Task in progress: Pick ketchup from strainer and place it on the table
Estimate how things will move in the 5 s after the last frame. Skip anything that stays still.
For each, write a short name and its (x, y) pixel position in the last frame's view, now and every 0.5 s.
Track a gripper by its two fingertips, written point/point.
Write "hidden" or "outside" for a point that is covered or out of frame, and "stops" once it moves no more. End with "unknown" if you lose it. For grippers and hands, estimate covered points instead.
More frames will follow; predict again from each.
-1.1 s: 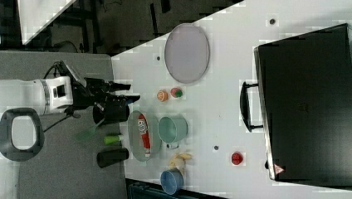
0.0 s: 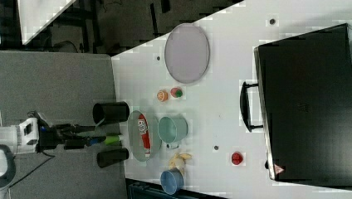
red ketchup bottle: (144, 134) (144, 134) (144, 134) (144, 134) (144, 134) (140, 133) (130, 129) (119, 126) (120, 118) (146, 104) (174, 95)
black robot gripper: (96, 128)/(105, 139) (108, 133)/(114, 139) (120, 137)/(124, 138) (129, 137)/(133, 138) (139, 137)/(143, 138) (142, 136)/(145, 137) (130, 133)/(134, 134) (118, 130)/(123, 131) (118, 124)/(124, 124) (144, 108)/(150, 109) (171, 99)/(178, 102)

